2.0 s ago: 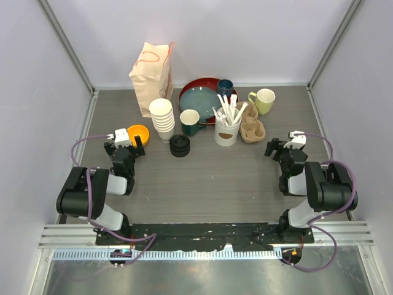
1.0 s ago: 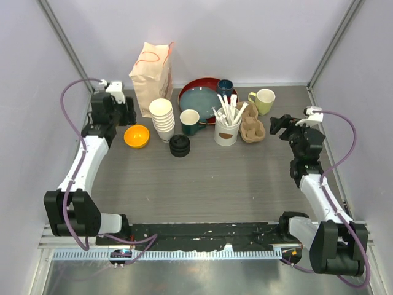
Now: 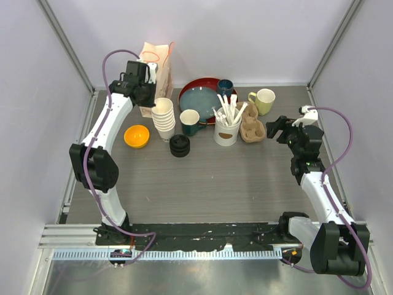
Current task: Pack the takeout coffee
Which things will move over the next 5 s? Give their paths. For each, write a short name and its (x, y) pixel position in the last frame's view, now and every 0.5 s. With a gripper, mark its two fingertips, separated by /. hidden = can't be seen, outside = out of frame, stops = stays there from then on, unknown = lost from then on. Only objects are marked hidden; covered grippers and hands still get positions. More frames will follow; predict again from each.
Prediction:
white paper cup: (163, 112) (161, 109) (157, 100) (153, 90) (166, 103) (204, 151) (209, 156) stops
white paper cup: (163, 116) (161, 115) (157, 113) stops
stack of white paper cups: (165, 124) (162, 123) (157, 122) stops
robot's left gripper: (153, 104)/(153, 104) (152, 104)/(152, 104) (148, 96)/(148, 96) (141, 80)/(141, 80) (174, 102)/(174, 102) (202, 140)/(202, 140) (205, 146)/(206, 146) (202, 133)/(208, 140) (138, 94)/(151, 97) (142, 105)/(145, 105) (143, 104)/(143, 104)

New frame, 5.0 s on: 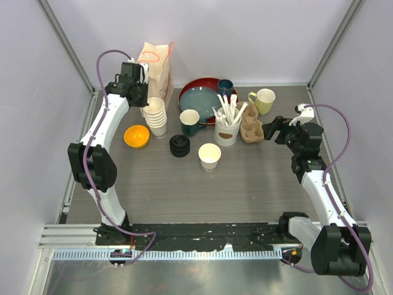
white paper cup: (155, 112) (154, 110) (151, 108) (145, 94) (146, 91) (175, 134) (185, 161) (183, 162) (179, 161) stops
stack of white paper cups: (157, 120) (154, 118) (151, 117) (148, 115) stops
robot's left gripper: (143, 104)/(143, 104) (144, 102)/(144, 102) (141, 99)/(141, 99) (131, 83)/(131, 83) (128, 76)/(128, 76) (170, 131)/(170, 131) (181, 150)/(181, 150) (178, 149)/(180, 151) (164, 119)/(174, 129) (170, 131)/(171, 141) (174, 134)/(171, 144)

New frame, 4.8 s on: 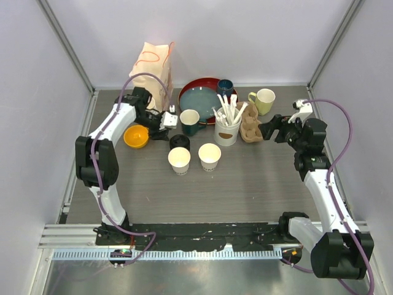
black cup lid: (179, 143) (179, 143) (179, 142) (175, 142) (167, 139) (164, 133) (160, 127) (173, 147) (177, 157) stops
stack of black lids: (180, 147) (180, 147) (179, 147) (176, 145) (168, 142) stops
robot's left gripper: (172, 130)/(170, 140) (176, 140)/(173, 148) (175, 144)/(173, 149) (171, 148)/(171, 148) (165, 143)/(165, 143) (164, 139)/(164, 139) (164, 130)/(164, 130) (177, 146)/(177, 146) (181, 161)/(181, 161) (183, 161)/(183, 161) (184, 161)/(184, 161)

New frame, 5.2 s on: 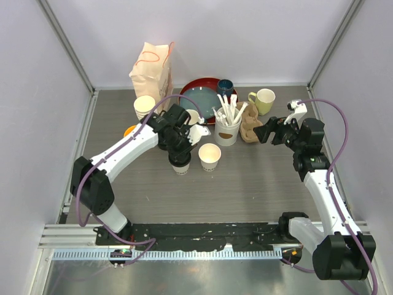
robot's left gripper: (184, 161)/(184, 161) (184, 157)/(186, 161) (179, 150)/(182, 155) (157, 140)/(162, 142) (165, 147)/(169, 147) (169, 153)/(171, 153) (171, 154)/(173, 154) (171, 155)/(173, 155) (172, 155)/(173, 155) (170, 150)/(173, 150) (169, 150)/(173, 151)
robot's right gripper: (254, 129)/(270, 126) (254, 129)/(269, 126) (251, 129)/(266, 126) (187, 142)/(202, 133) (180, 151)/(191, 144) (179, 153)/(189, 148) (181, 153)/(188, 149) (183, 154)/(188, 150) (184, 154)/(189, 151) (181, 154)/(189, 148) (179, 155)/(188, 144)

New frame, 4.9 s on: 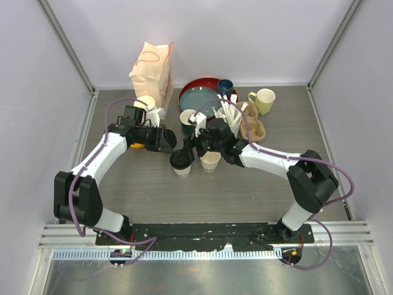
robot's right gripper: (179, 154)/(189, 144) (182, 159)/(181, 148) (185, 162)/(183, 155) (182, 157)/(180, 147) (184, 163)/(181, 154) (186, 165)/(184, 158) (184, 166)/(183, 160) (183, 167)/(182, 162) (181, 167)/(181, 162) (179, 166)/(179, 160) (178, 167)/(178, 157)

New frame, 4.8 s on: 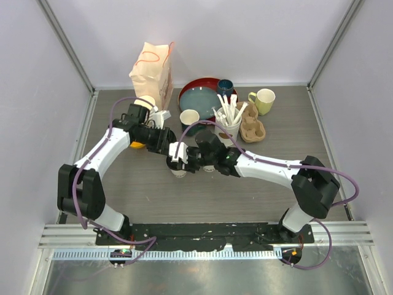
robot's left gripper: (170, 154)/(175, 155) (170, 154)/(175, 155) (171, 153)/(175, 154) (171, 150)/(176, 151) (164, 146)/(170, 146) (161, 149)/(167, 147) (163, 157)/(168, 155) (166, 156)/(170, 154) (165, 157)/(168, 155) (167, 161)/(171, 158) (171, 159)/(172, 158)
robot's right gripper: (178, 167)/(179, 157) (177, 167)/(178, 158) (178, 167)/(179, 158) (177, 165)/(179, 159) (175, 163)/(179, 154) (173, 162)/(181, 150) (172, 161)/(182, 149) (169, 163)/(179, 149) (167, 148)/(178, 136) (177, 147)/(187, 140) (179, 150)/(186, 146)

